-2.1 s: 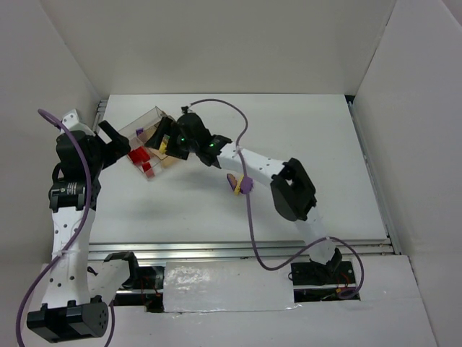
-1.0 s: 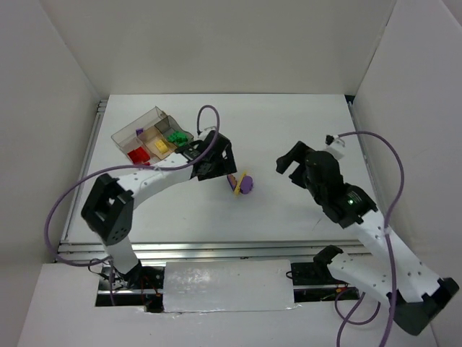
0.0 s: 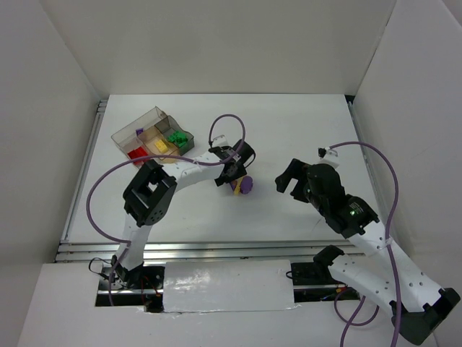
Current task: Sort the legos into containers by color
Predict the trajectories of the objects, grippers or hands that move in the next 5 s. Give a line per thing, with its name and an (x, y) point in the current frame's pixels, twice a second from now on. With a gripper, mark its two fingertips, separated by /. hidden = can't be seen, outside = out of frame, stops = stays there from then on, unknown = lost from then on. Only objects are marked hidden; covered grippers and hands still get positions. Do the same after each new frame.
purple lego with orange print: (232, 181) (219, 176) hidden (144, 125) (155, 122) stops
robot's left gripper: (222, 181)/(237, 175) (219, 179)/(225, 176) (134, 122)/(138, 116) (131, 124)/(137, 118) (124, 124)/(139, 109) (212, 137)/(235, 136) (234, 180)/(255, 187) (232, 187)/(249, 192) (232, 187)/(244, 191) (233, 184)/(243, 191) (239, 185)/(248, 193)
robot's right gripper: (278, 179)/(301, 187) (278, 179)/(301, 187) (273, 180)/(296, 187) (266, 182)/(289, 188) (261, 182)/(284, 187) (266, 175)/(289, 184) (276, 172)/(298, 183) (274, 174)/(296, 183) (275, 174)/(297, 184) (260, 173)/(277, 184) (243, 180)/(256, 187)

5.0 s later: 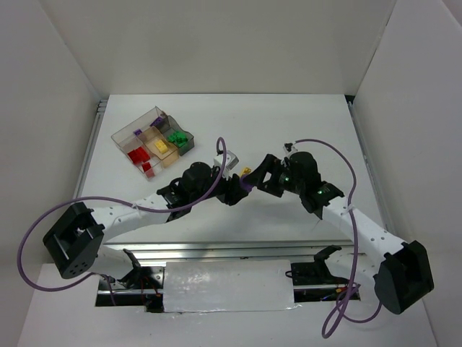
long yellow lego plate: (240, 178) (240, 178) (245, 179) (243, 199) (243, 202) (199, 153) (167, 144) (163, 145) (164, 150) hidden (164, 150)
rounded purple lego: (246, 182) (246, 182) (252, 185) (251, 202) (251, 204) (259, 193) (261, 176) (261, 176) (257, 176) (252, 178) (255, 181)
robot's left gripper: (238, 185)/(248, 193) (235, 181)/(251, 194) (234, 167)/(250, 185) (241, 195)/(245, 217) (245, 202)/(246, 207) (201, 153)/(208, 157) (159, 136)/(167, 132) (150, 145)/(164, 136) (152, 136)/(171, 124) (245, 171)/(245, 187) (257, 187)/(254, 201)
robot's right gripper: (244, 179)/(258, 186) (244, 181)/(250, 183) (251, 183)/(255, 180) (252, 204)/(251, 195) (251, 206)/(250, 197) (259, 194)/(261, 187) (262, 175)/(266, 172) (260, 176)/(265, 174) (256, 175)/(260, 174) (255, 182)/(255, 175) (256, 183)/(256, 175)

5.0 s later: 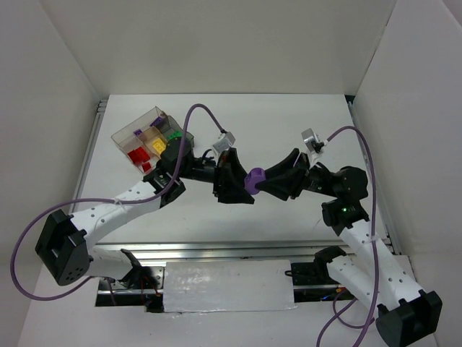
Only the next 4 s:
rounded purple lego: (255, 181) (255, 176) (230, 140) hidden hidden (144, 127) stops
robot's left gripper: (257, 188)/(254, 201) (257, 185)/(257, 193) (222, 142)/(228, 145) (131, 118)/(139, 112) (134, 130)/(141, 125) (131, 137)/(148, 124) (111, 127)/(138, 115) (101, 171)/(129, 162) (102, 180)/(130, 173)
robot's right gripper: (256, 183)/(256, 175) (255, 179)/(256, 172) (259, 167)/(270, 159) (274, 159)/(291, 161) (271, 160)/(287, 162) (269, 161)/(286, 163) (291, 154)/(314, 156) (331, 173)/(358, 176) (338, 180)/(364, 183)

